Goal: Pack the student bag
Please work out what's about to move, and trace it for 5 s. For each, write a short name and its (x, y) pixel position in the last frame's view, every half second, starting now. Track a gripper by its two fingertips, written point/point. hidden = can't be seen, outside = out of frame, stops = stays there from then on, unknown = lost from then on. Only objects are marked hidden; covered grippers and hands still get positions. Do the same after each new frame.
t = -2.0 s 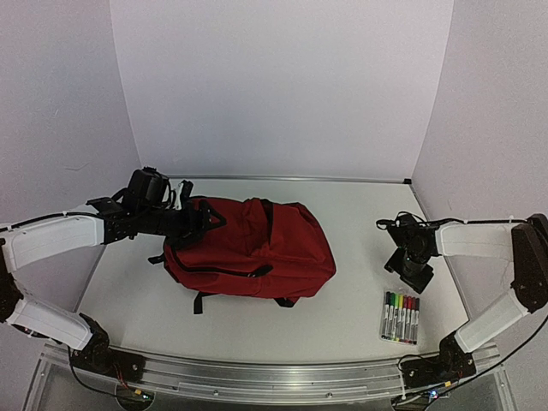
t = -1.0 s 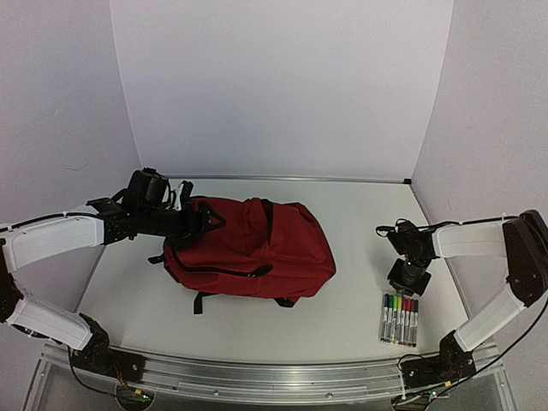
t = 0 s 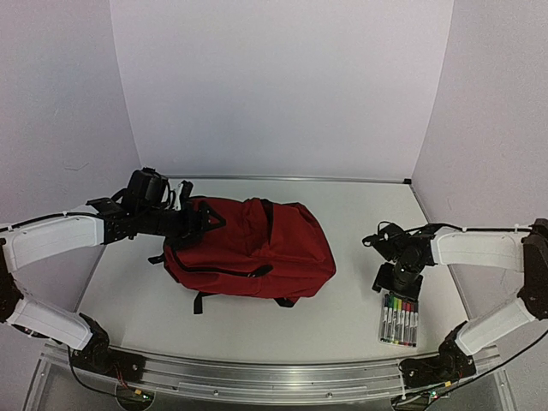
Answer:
pack of colored markers: (399, 319) (399, 319) (375, 309) (362, 304) (360, 303) (360, 303) (360, 303) (359, 304) (359, 305) (353, 302) (346, 299)
right gripper: (383, 294)/(407, 301) (382, 302)/(402, 306) (360, 295)/(378, 296) (354, 282)/(370, 283) (355, 273)/(369, 271) (352, 278)/(364, 275) (355, 280)/(365, 278) (363, 284)/(375, 285) (372, 289)/(385, 292) (365, 294)/(376, 299) (358, 295)/(361, 299)

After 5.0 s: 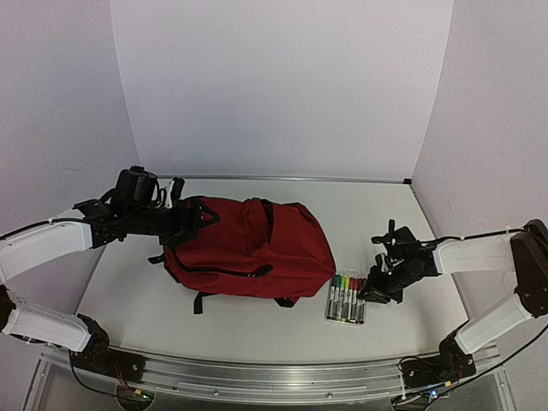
pack of colored markers: (346, 299) (361, 277) (345, 247) (300, 211) (281, 198) (259, 200) (222, 206) (225, 219) (241, 232) (253, 225) (270, 217)
left gripper: (197, 235)/(220, 219) (201, 229)/(223, 213) (223, 220)/(240, 208) (260, 209)/(270, 204) (269, 199)/(269, 195) (252, 199)/(251, 196) (215, 204)/(213, 201) (218, 214)/(216, 212) (236, 226)/(234, 224) (247, 221)/(245, 218) (262, 215)/(260, 213)
right gripper: (358, 295)/(361, 299) (374, 274)/(377, 277) (359, 244)/(362, 247) (317, 206)/(319, 209) (298, 193)/(299, 196) (283, 193)/(287, 199) (265, 219)/(271, 224) (267, 228)/(271, 230) (270, 229)/(274, 230) stops

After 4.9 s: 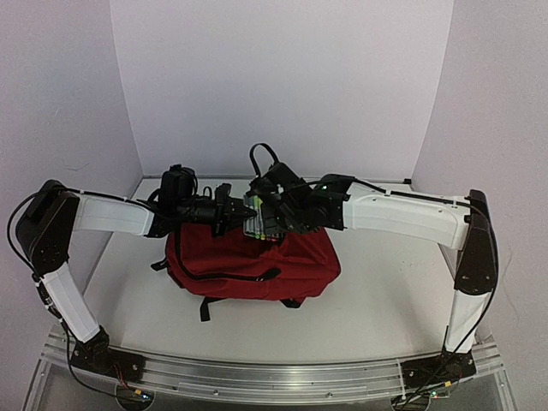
red backpack: (252, 253) (265, 252) (267, 251) (262, 249) (257, 249) (258, 248) stops
pack of colored markers: (266, 216) (287, 223) (294, 226) (292, 225) (287, 224) (287, 224) hidden hidden (298, 229) stops
left gripper: (258, 214)/(256, 212) (279, 220)/(277, 217) (285, 223)/(283, 220) (284, 227)/(283, 223) (273, 230)/(277, 220) (270, 231)/(276, 217) (279, 232)/(283, 221) (281, 223)/(285, 214) (279, 209)/(284, 200) (275, 208)/(283, 198) (271, 208)/(282, 197)
right gripper: (271, 231)/(275, 233) (277, 232)/(281, 234) (276, 229)/(281, 230) (273, 223)/(277, 225) (270, 221)/(274, 222) (270, 221)/(274, 223) (271, 221)/(275, 223) (275, 221)/(279, 223) (281, 222)/(284, 224) (283, 223)/(287, 225) (285, 224)/(288, 227)

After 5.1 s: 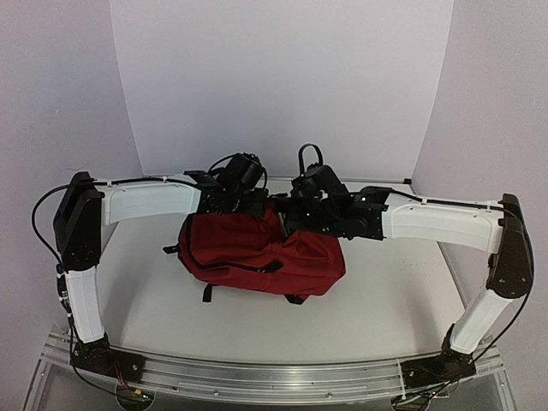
red backpack: (262, 247) (256, 254) (249, 260) (242, 267) (235, 273) (235, 272) (235, 272) (232, 267) (237, 266) (243, 266) (246, 266)
pack of colored markers: (297, 229) (290, 230) (283, 232) hidden hidden hidden (265, 245) (242, 259) hidden hidden hidden
left gripper: (271, 208)/(282, 197) (252, 203)/(264, 195) (233, 198)/(246, 192) (213, 205)/(232, 193) (186, 219)/(212, 202) (142, 249)/(173, 229) (168, 265)/(172, 263) (198, 221)/(203, 217) (216, 212)/(221, 208) (234, 208)/(238, 205) (245, 211)/(249, 206)
right gripper: (285, 224)/(289, 227) (283, 227)/(286, 229) (280, 229)/(284, 232) (263, 241)/(270, 247) (252, 241)/(262, 250) (270, 200)/(279, 209) (277, 227)/(282, 232) (268, 260)/(270, 265) (270, 260)/(272, 264) (274, 253)/(277, 258) (276, 247)/(280, 252)

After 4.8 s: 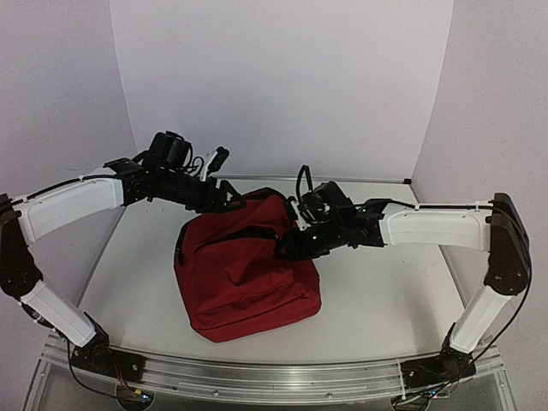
left gripper: (243, 206)/(247, 203) (247, 217)/(252, 210) (250, 227)/(258, 218) (262, 224)/(270, 215) (273, 221)/(284, 211) (278, 229)/(288, 218) (284, 231)/(290, 225) (282, 232)/(287, 226) (280, 233)/(283, 228) (274, 234)/(277, 230) (269, 234)/(271, 231)
right gripper: (276, 250)/(279, 255) (277, 244)/(280, 248) (279, 239)/(281, 242) (280, 234)/(283, 237) (282, 232)/(285, 236) (284, 233)/(287, 237) (287, 233)/(289, 237) (285, 229)/(288, 236) (284, 227)/(287, 236) (283, 235)/(286, 241) (281, 242)/(284, 246)

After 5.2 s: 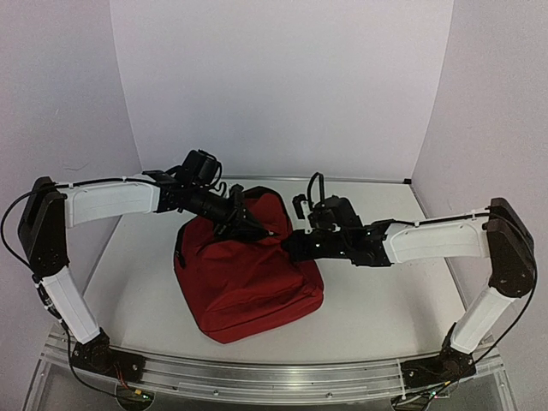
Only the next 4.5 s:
red backpack: (247, 266) (248, 266) (251, 265) (251, 265) (251, 265) (252, 264) (256, 262) stops
left gripper: (267, 235)/(269, 232) (263, 233)/(268, 228) (271, 234)/(279, 229) (272, 234)/(278, 230) (272, 235)/(277, 231) (272, 236)/(276, 232) (264, 238)/(269, 235) (250, 241)/(254, 238) stops
right gripper: (281, 244)/(283, 247) (285, 244)/(287, 247) (289, 242)/(291, 246) (289, 242)/(291, 246) (289, 242)/(291, 246) (289, 242)/(292, 246) (295, 241)/(298, 244) (298, 236)/(301, 239) (291, 225)/(294, 229) (289, 228)/(292, 231)

